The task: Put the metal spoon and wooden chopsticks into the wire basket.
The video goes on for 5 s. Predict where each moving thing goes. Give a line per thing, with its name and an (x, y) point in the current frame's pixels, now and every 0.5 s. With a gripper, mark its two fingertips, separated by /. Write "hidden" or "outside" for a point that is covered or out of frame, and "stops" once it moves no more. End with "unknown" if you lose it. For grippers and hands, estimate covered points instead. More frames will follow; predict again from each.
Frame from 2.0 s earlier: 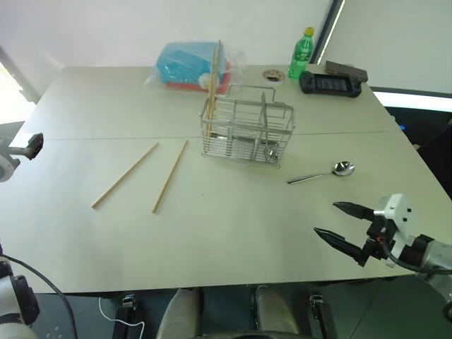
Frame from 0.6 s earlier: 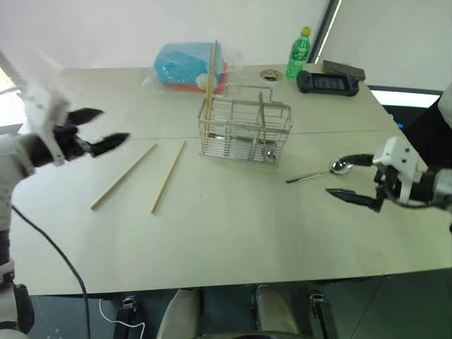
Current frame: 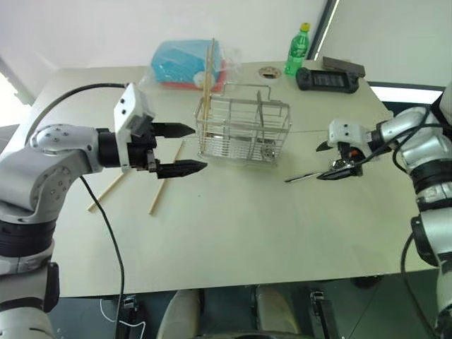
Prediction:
metal spoon: (324, 173) (317, 170) (307, 174) (296, 178) (282, 152) (244, 52) (253, 94) (259, 126) (260, 127) (266, 127) (266, 127)
left gripper: (196, 131)/(208, 165) (201, 144)/(210, 179) (200, 138)/(209, 173) (199, 133)/(208, 167) (195, 126)/(205, 159) (192, 112)/(204, 143) (184, 85)/(200, 117) (167, 84)/(185, 114) (121, 109)/(144, 129) (130, 136)/(151, 151) (137, 147)/(151, 157)
right gripper: (316, 150)/(316, 177) (312, 157)/(312, 184) (303, 166)/(304, 183) (294, 174)/(295, 183) (280, 150)/(281, 154) (239, 50)/(241, 54) (251, 92)/(251, 96) (282, 84)/(263, 102) (288, 123)/(282, 160) (279, 176)/(272, 211) (284, 175)/(274, 209)

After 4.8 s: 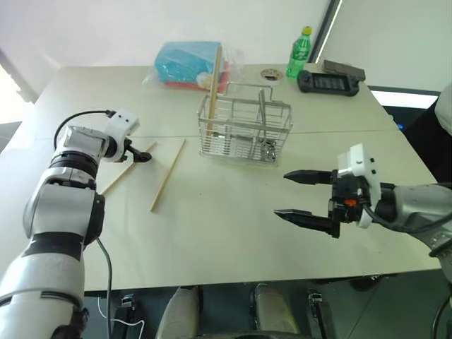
wooden chopstick: (124, 174) (129, 174) (135, 97) (167, 41) (217, 47) (231, 86) (229, 112) (229, 117) stops
wooden chopstick: (169, 175) (169, 175) (169, 175) (169, 175) (169, 175) (169, 175) (169, 175) (169, 175) (169, 175) (169, 174) (184, 104)
left gripper: (131, 143)/(151, 157) (148, 153)/(152, 157) (140, 66)/(143, 69) (163, 7)/(167, 8) (217, 3)/(222, 4) (224, 10)/(244, 14) (175, 52)/(205, 62) (162, 116)/(185, 132) (173, 139)/(194, 154) (179, 147)/(187, 153) (188, 83)/(192, 84)
right gripper: (283, 177)/(273, 211) (285, 172)/(274, 206) (287, 174)/(276, 208) (290, 175)/(278, 208) (296, 175)/(281, 206) (300, 170)/(282, 200) (300, 165)/(282, 194) (296, 164)/(279, 192) (295, 167)/(278, 196) stops

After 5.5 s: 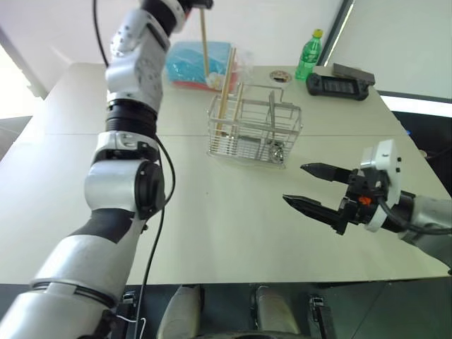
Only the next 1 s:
wooden chopstick: (203, 17) (224, 42) (223, 90)
left gripper: (197, 0)/(202, 0) (224, 0)/(229, 0) (214, 15)/(238, 13)
right gripper: (300, 167)/(282, 196) (315, 158)/(292, 184) (319, 150)/(295, 175)

